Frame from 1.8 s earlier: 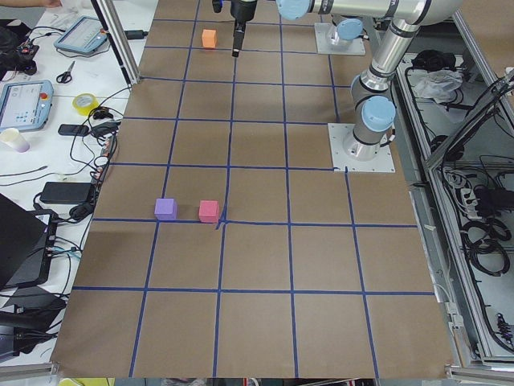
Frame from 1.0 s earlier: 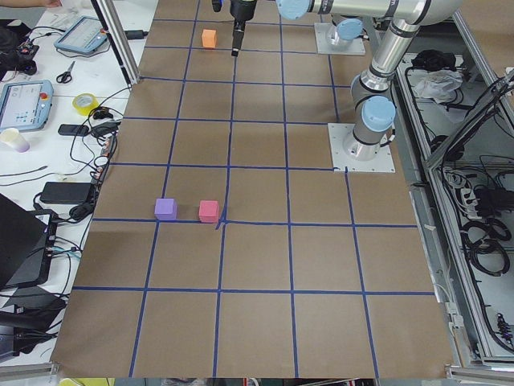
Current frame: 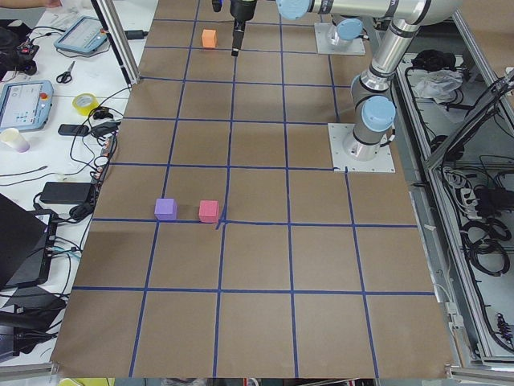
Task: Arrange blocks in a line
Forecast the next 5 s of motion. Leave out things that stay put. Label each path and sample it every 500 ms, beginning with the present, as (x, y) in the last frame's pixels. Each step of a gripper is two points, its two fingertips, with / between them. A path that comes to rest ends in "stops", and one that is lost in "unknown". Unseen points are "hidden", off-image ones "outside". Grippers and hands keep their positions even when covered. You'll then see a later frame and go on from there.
orange block: (209, 39) (209, 39) (209, 39) (209, 39) (209, 39) (208, 38) (207, 36) (210, 57) (210, 74) (210, 88) (210, 94)
robot's right gripper: outside outside (203, 10)/(206, 1) (203, 33)/(206, 24) (208, 44)/(211, 34) (209, 43)/(211, 37) (207, 41)/(210, 35) (211, 62)/(214, 56) (208, 87)/(212, 80) (207, 96)/(211, 90) (208, 100)/(212, 91)

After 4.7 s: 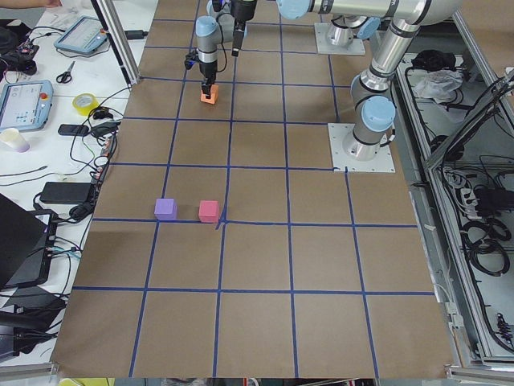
robot's left gripper: (235, 57)/(236, 41) (235, 57)/(236, 41) (235, 57)/(236, 41) (236, 58)/(237, 43) (235, 60)/(237, 45) (226, 62)/(227, 46) (208, 79)/(210, 62) (199, 88)/(201, 73) (203, 97)/(206, 83) (209, 101)/(211, 90) (206, 102)/(208, 94)
robot's right gripper: (209, 99)/(212, 92) (205, 95)/(210, 84) (199, 53)/(204, 43) outside outside outside outside outside stops

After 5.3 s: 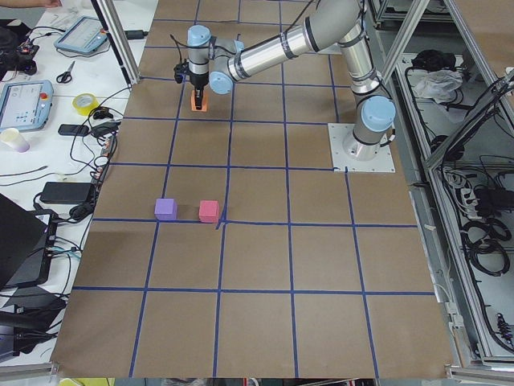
orange block: (199, 101) (194, 133) (189, 166) (185, 182) (182, 194) (184, 199) (186, 204) (187, 206) stops
robot's left gripper: (199, 109)/(200, 101) (191, 142)/(190, 132) (189, 178)/(191, 166) (179, 191)/(182, 179) (181, 203)/(183, 191) (184, 210)/(187, 198) (185, 213)/(187, 201) (186, 215)/(188, 203) stops

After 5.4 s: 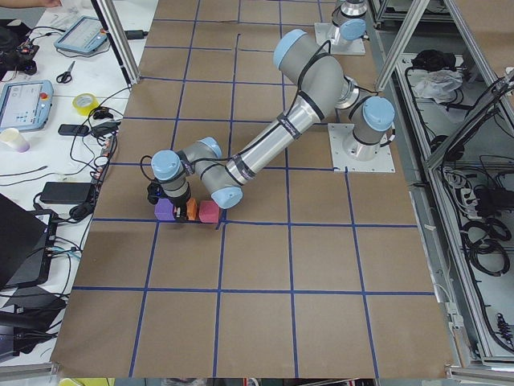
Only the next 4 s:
robot's left gripper: (186, 218)/(188, 205) (185, 221)/(188, 203) (184, 217)/(187, 196) (195, 181)/(199, 158) (206, 116)/(208, 95) (214, 73)/(214, 56) (220, 64)/(220, 47) (226, 64)/(225, 48) (226, 64)/(226, 48)

